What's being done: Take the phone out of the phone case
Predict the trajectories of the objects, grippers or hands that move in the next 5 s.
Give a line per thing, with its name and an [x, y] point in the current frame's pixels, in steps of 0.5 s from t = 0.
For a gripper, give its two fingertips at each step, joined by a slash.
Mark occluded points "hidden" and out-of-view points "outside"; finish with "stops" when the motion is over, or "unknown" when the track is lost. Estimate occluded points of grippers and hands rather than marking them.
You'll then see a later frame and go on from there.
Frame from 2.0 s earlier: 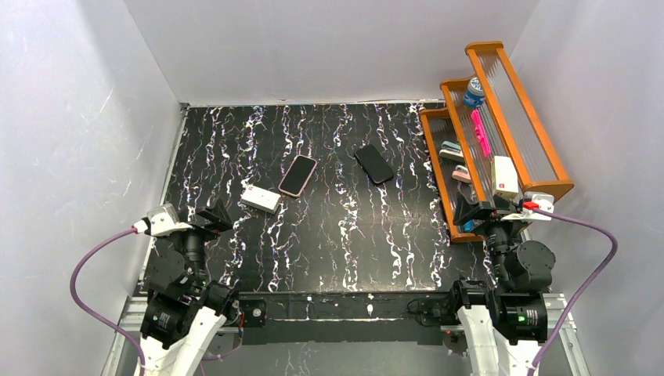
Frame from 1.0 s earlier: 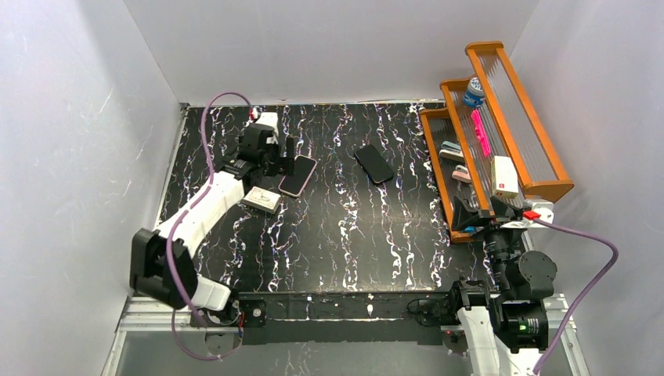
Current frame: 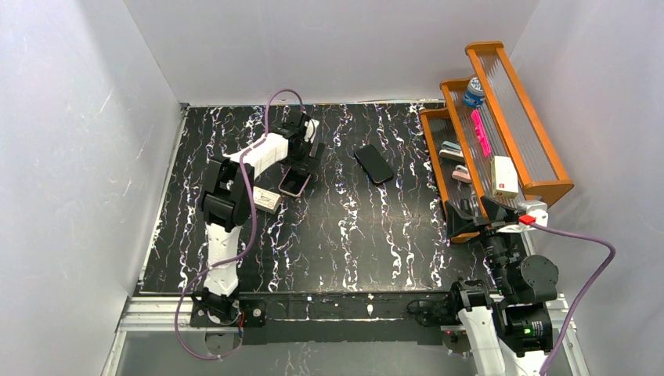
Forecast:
phone in pink case: [298, 176] [299, 176] [300, 192] [306, 207] [315, 204] [327, 198] [335, 198] [344, 204] [347, 207] [350, 201] [348, 201]
robot's left gripper: [289, 165]/[313, 172] [293, 170]/[315, 176] [295, 184]/[314, 185] [298, 207]/[315, 201] [308, 202]/[322, 192] [319, 195]/[329, 184] [328, 196]/[338, 185] [337, 202]/[347, 190] [318, 192]/[336, 185] [326, 197]/[342, 195] [341, 199]/[347, 195]
robot's right gripper: [447, 200]/[480, 196] [440, 200]/[473, 194] [410, 199]/[434, 188] [381, 199]/[398, 191] [352, 213]/[371, 202] [360, 196]/[383, 195] [335, 208]/[355, 203] [344, 208]/[347, 207] [351, 210]/[353, 210] stops

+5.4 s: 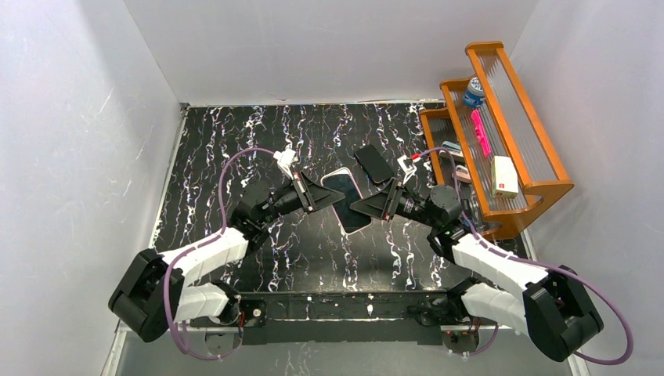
phone in pink case: [347, 200] [330, 196] [318, 186] [315, 189] [315, 186] [314, 182] [316, 186] [326, 191] [325, 198] stops
robot's left gripper: [343, 194]/[343, 194] [325, 190]/[326, 189] [312, 182]/[312, 181] [310, 185]/[310, 185] [312, 185]/[311, 184] [309, 179]/[308, 177] [312, 181]/[312, 180] [323, 186]/[324, 185] [323, 193]/[324, 193] stops
robot's right gripper: [351, 204]/[353, 204] [352, 207]/[357, 203] [332, 224]/[336, 219] [329, 216]/[331, 212] [329, 213]/[330, 213] [324, 210]/[325, 209] [328, 215]/[328, 213] [336, 228]/[347, 207] [344, 239]/[349, 220] [340, 234]/[340, 221] [339, 227]/[339, 227]

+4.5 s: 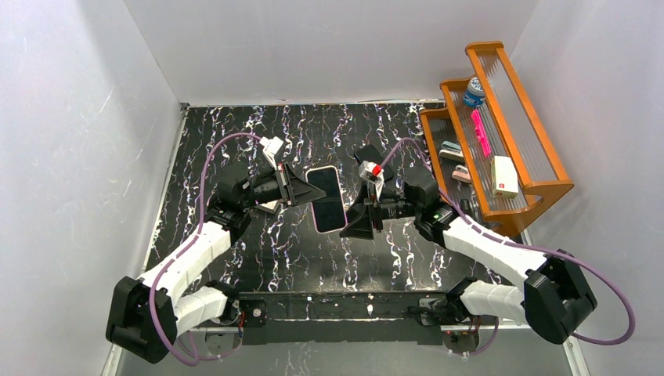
phone in pink case: [326, 199] [327, 199] [328, 195] [327, 192] [324, 188] [316, 180] [318, 182] [319, 183] [317, 179] [310, 170] [306, 170]
robot's left gripper: [324, 194]/[325, 194] [325, 193]/[325, 193] [327, 188]/[327, 187] [327, 184]/[327, 183] [323, 181]/[324, 180] [322, 182]/[323, 182] [324, 184]/[324, 184] [325, 186]/[325, 186] [325, 185]/[325, 184] [318, 170]/[318, 169] [315, 173]/[315, 172]
robot's right gripper: [340, 234]/[340, 221] [339, 228]/[339, 227] [340, 224]/[340, 222] [339, 221]/[339, 220] [337, 217]/[337, 216] [329, 208]/[329, 207] [332, 212]/[331, 211] [335, 215]/[334, 212] [333, 213]/[332, 210] [328, 194]/[328, 191] [334, 188]/[336, 186]

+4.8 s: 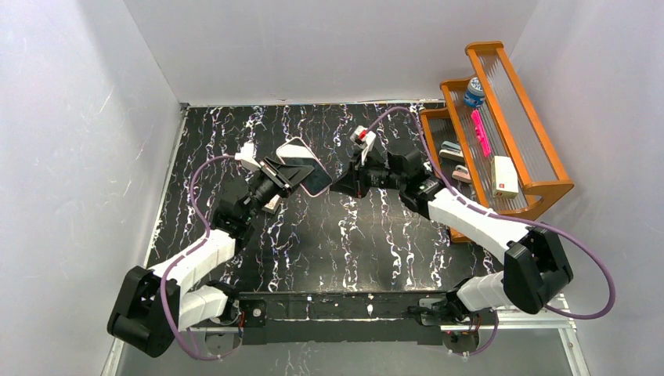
phone in pink case: [304, 167] [310, 176] [310, 176] [309, 175] [307, 175] [306, 175] [307, 178] [312, 179] stops
robot's left gripper: [314, 169]/[314, 168] [318, 176]/[318, 176] [317, 176]/[317, 175] [317, 175]/[317, 175] [316, 176]/[316, 175] [315, 174]/[314, 173] [317, 179]/[316, 177] [321, 178]/[320, 177] [324, 181]/[323, 180] stops
robot's right gripper: [331, 186]/[332, 184] [338, 198]/[346, 194] [324, 210]/[328, 204] [315, 208]/[319, 205] [314, 203]/[317, 200] [314, 201]/[314, 200] [315, 208]/[316, 204] [325, 197]/[325, 197] [333, 204]/[336, 198] [334, 211]/[336, 200] [333, 196]/[334, 191]

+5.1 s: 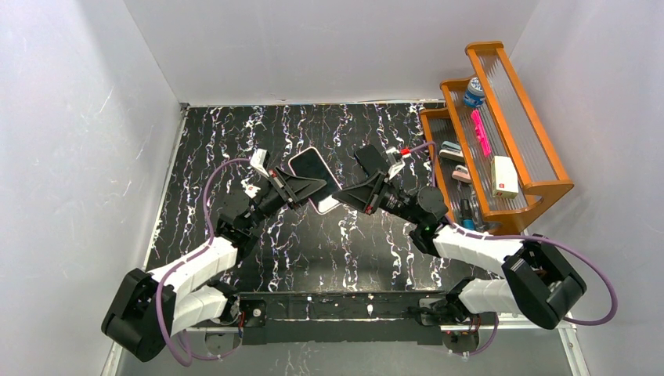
phone in pink case: [316, 181] [317, 186] [315, 184] [313, 180] [312, 179] [311, 178] [309, 177] [319, 181] [326, 185] stops
robot's left gripper: [325, 183]/[325, 182] [320, 178]/[319, 176] [318, 176]/[317, 175] [313, 171]/[313, 171] [312, 173]/[312, 173] [310, 174]/[310, 173] [310, 171]/[310, 170] [319, 173]/[319, 172] [329, 181]/[329, 180] stops
robot's right gripper: [333, 193]/[333, 192] [337, 196]/[337, 196] [334, 198]/[335, 196] [321, 214]/[322, 210] [321, 209]/[322, 207] [318, 215]/[318, 209] [323, 207]/[324, 203] [334, 206]/[335, 201] [350, 216]/[351, 202] [353, 217]/[349, 202] [350, 213]/[349, 211]

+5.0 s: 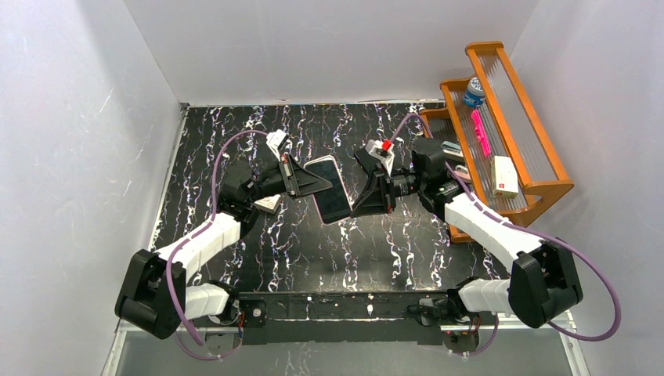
robot's left gripper: [331, 184]/[331, 184] [331, 178]/[331, 177] [331, 178]/[331, 178] [330, 182]/[330, 182] [330, 182]/[330, 182] [331, 183]/[331, 183] [332, 182]/[332, 181] [331, 173]/[331, 172] [332, 171]/[332, 171] [341, 191]/[343, 185] [316, 192]/[334, 186]
robot's right gripper: [350, 213]/[350, 212] [345, 220]/[345, 220] [351, 230]/[346, 213] [349, 225]/[343, 209] [346, 219]/[342, 211] [346, 220]/[342, 214] [345, 219]/[342, 213] [337, 205]/[337, 202] [335, 196]/[336, 195] [337, 197]/[338, 196] [341, 203]/[342, 203]

